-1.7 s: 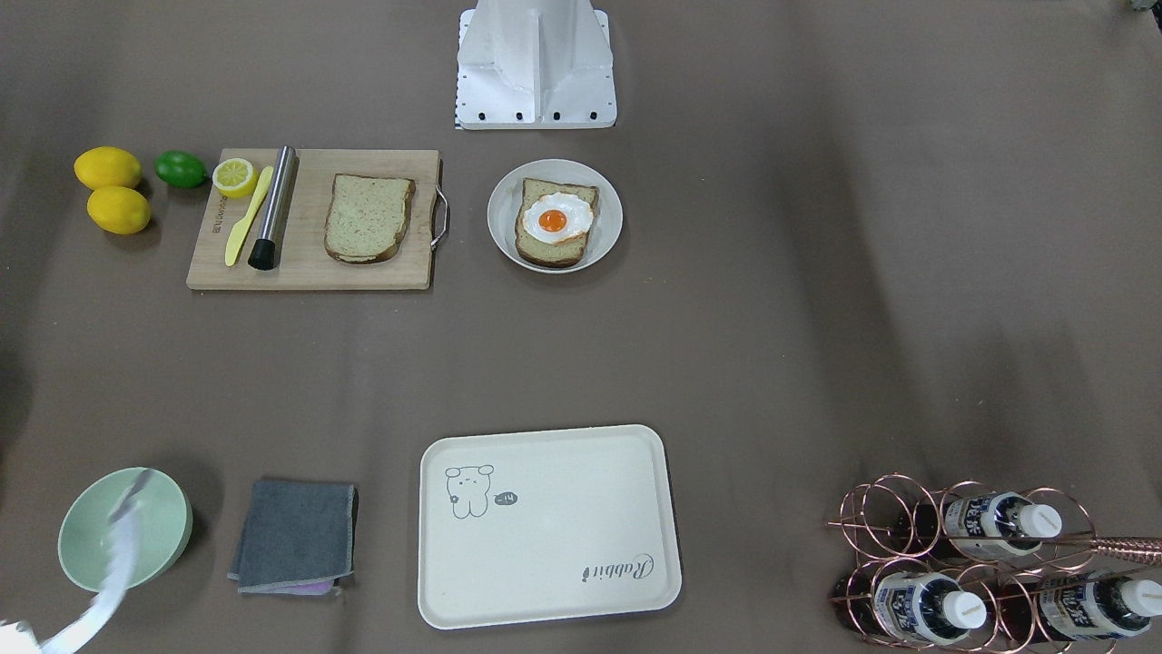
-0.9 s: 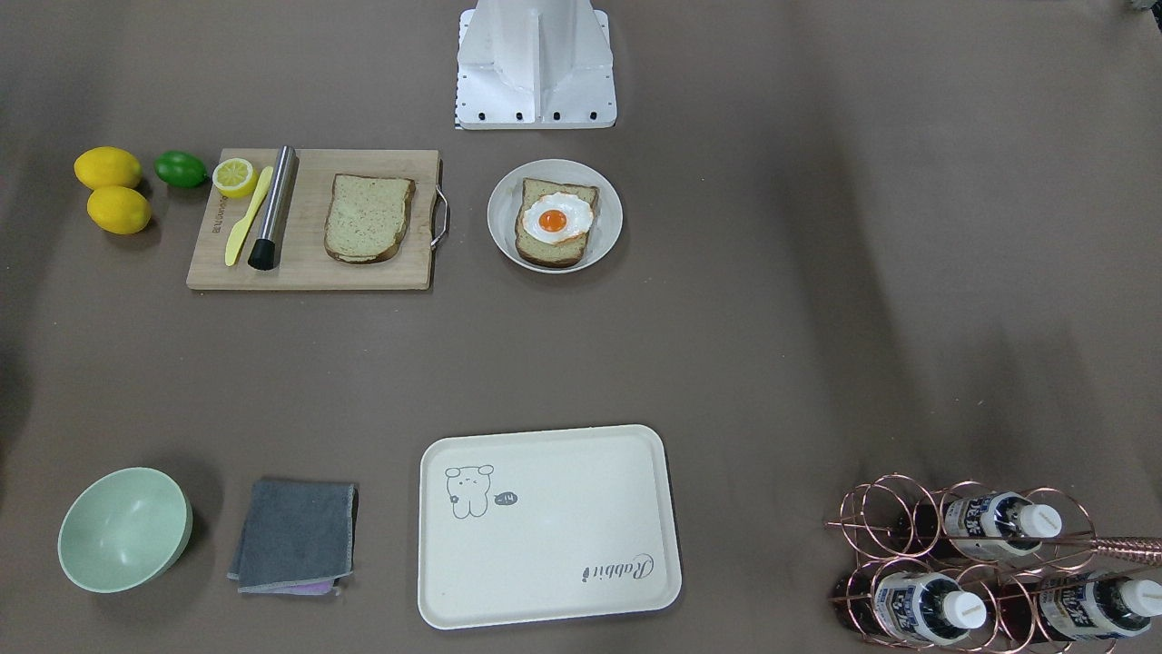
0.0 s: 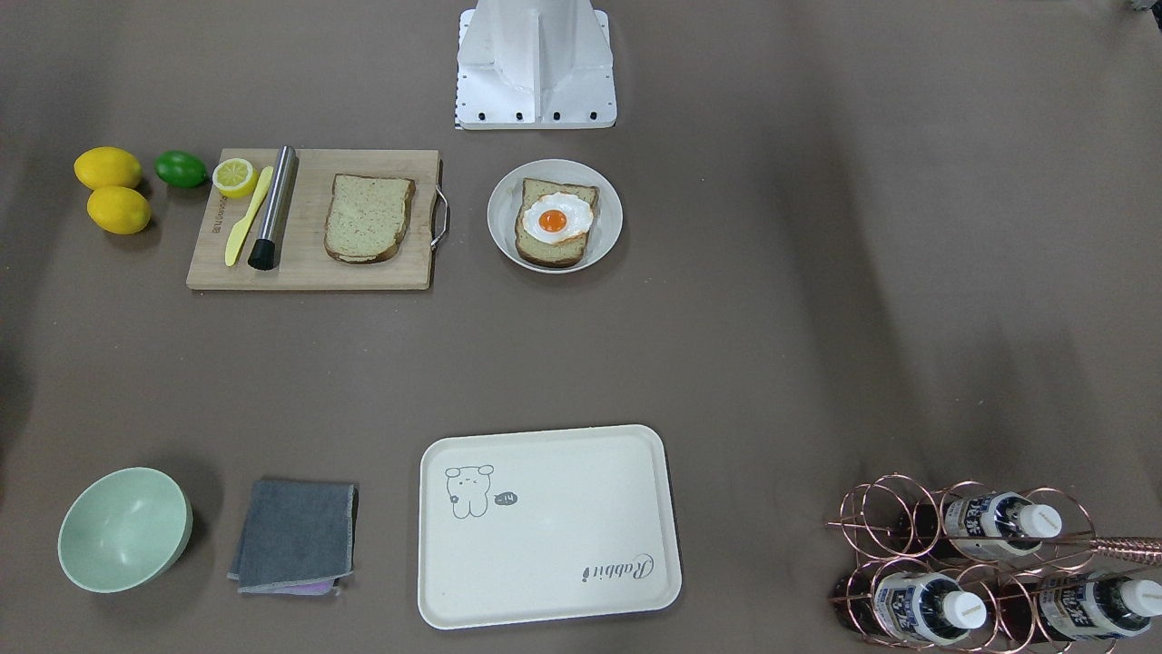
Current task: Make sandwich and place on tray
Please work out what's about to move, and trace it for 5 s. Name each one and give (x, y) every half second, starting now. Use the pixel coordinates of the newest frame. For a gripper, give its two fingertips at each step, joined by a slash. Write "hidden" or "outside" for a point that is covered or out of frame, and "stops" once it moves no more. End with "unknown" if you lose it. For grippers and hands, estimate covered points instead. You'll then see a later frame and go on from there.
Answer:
robot's left gripper: outside outside outside outside (1133, 305)/(1057, 269) (948, 294)/(882, 265) (779, 274)/(717, 246) (725, 263)/(665, 235) (705, 258)/(646, 230) stops
robot's right gripper: outside outside outside outside outside (4, 273)/outside (183, 262)/(118, 273) (302, 233)/(245, 235) (352, 209)/(298, 214) (347, 199)/(296, 208) (352, 200)/(309, 207)

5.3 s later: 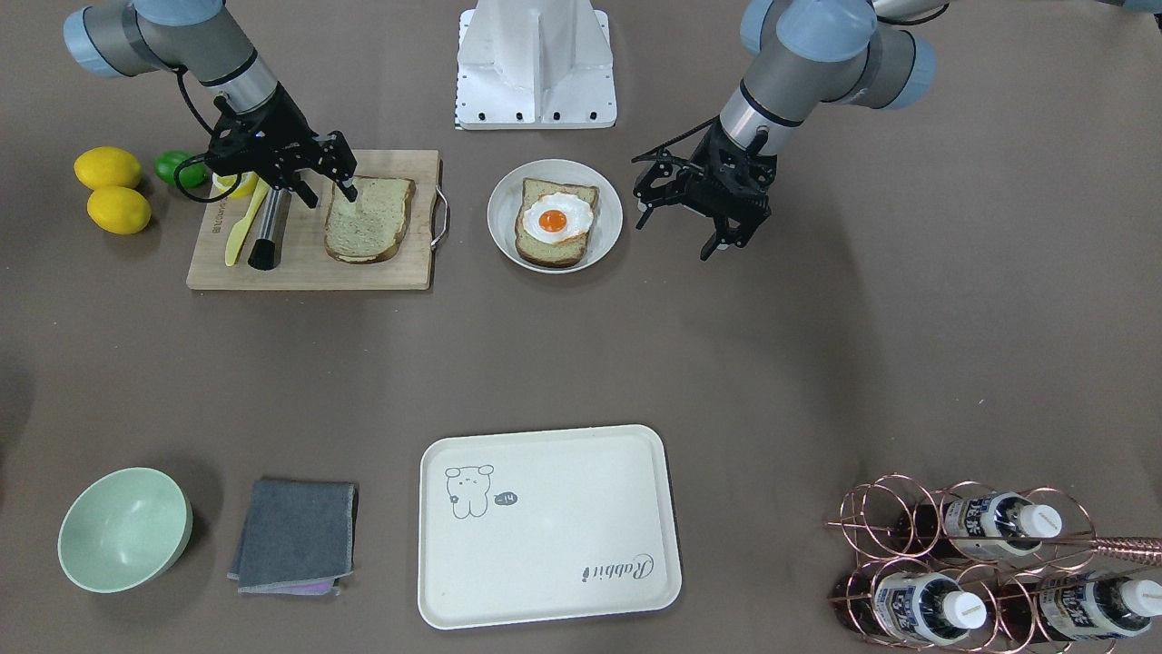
plain bread slice: (369, 218) (367, 214) (388, 209) (434, 203) (479, 196) (513, 194) (530, 197) (548, 201) stops
robot's left gripper: (701, 255)/(643, 226) (701, 255)/(643, 227) (702, 256)/(643, 227) (702, 256)/(643, 227) (712, 258)/(653, 230) (741, 265)/(681, 240) (748, 265)/(688, 240) (749, 266)/(689, 241) (750, 267)/(689, 243) (749, 268)/(690, 244) (734, 263)/(675, 243)
robot's right gripper: (354, 200)/(317, 207) (353, 200)/(330, 205) (355, 200)/(348, 201) (355, 196)/(350, 198) (423, 188)/(420, 189) (505, 167)/(502, 168) (527, 168)/(524, 169) (530, 176)/(528, 177) (533, 185)/(523, 187) (535, 185)/(485, 192) (430, 229)/(363, 230)

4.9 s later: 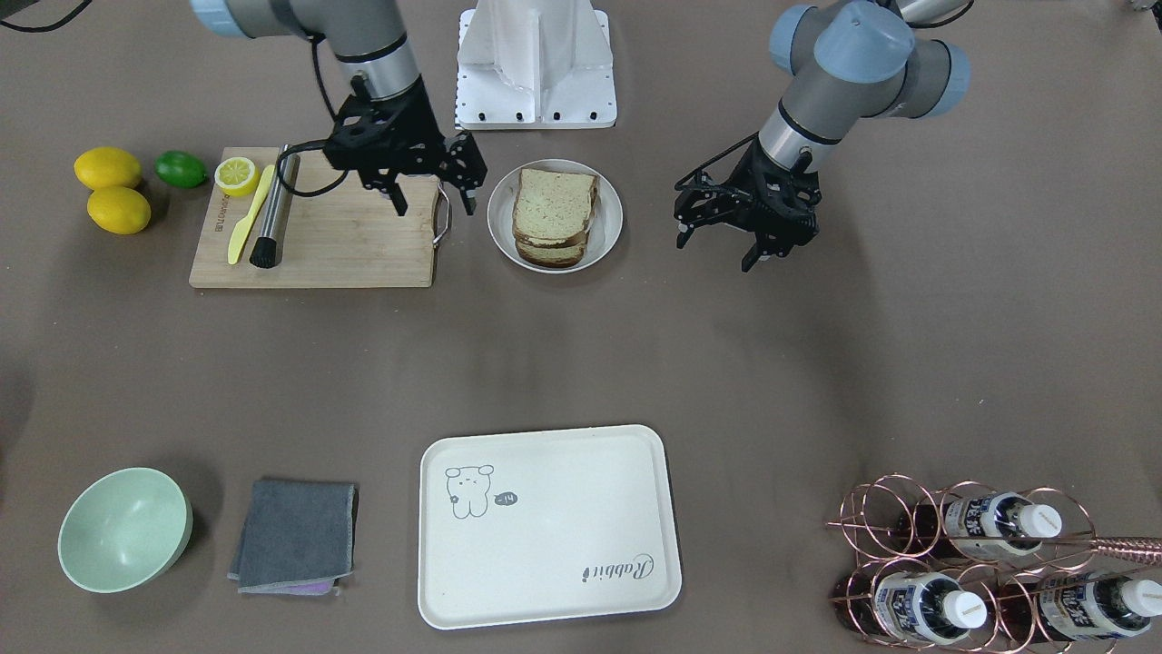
plain bread slice: (554, 207) (554, 207) (554, 207) (554, 207) (553, 207) (552, 207) (551, 236) (549, 292) (547, 347) (550, 428) (552, 495)
round white plate: (554, 216) (554, 216) (554, 216) (554, 216) (553, 216) (552, 216) (552, 245) (551, 301) (550, 356) (557, 436) (562, 502)
egg-topped bread slice: (556, 222) (556, 222) (556, 222) (555, 222) (555, 222) (554, 222) (553, 251) (551, 309) (549, 367) (553, 448) (556, 514)
robot's left gripper: (742, 266)/(683, 244) (699, 247)/(641, 230) (669, 234)/(614, 217) (659, 226)/(605, 209) (640, 226)/(607, 214) (628, 227)/(607, 219) (612, 226)/(611, 225) (600, 257)/(599, 256) (621, 349)/(619, 348) (637, 449)/(635, 449) (645, 501)/(643, 501)
robot's right gripper: (470, 212)/(406, 214) (262, 263)/(179, 269) outside outside outside outside outside outside outside stops

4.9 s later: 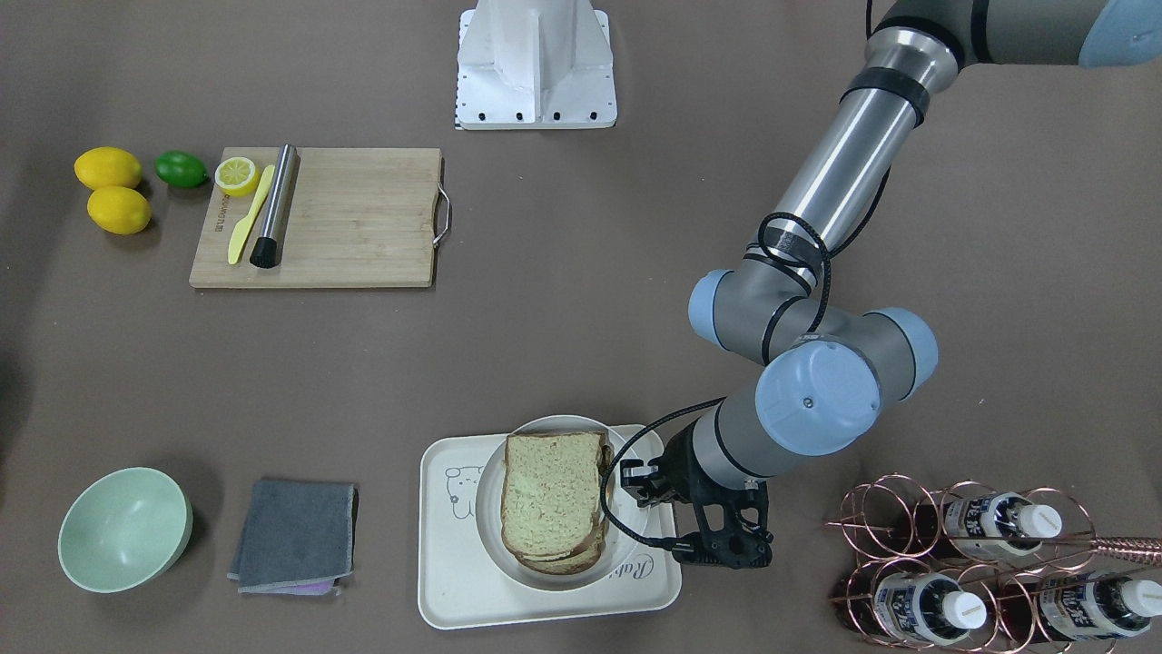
robot's left gripper: (645, 496)/(643, 495) (635, 502)/(632, 502) (662, 511)/(606, 503) (737, 444)/(674, 428) (847, 316)/(789, 292) (1042, 251)/(984, 222) outside/(1136, 205) outside outside outside outside

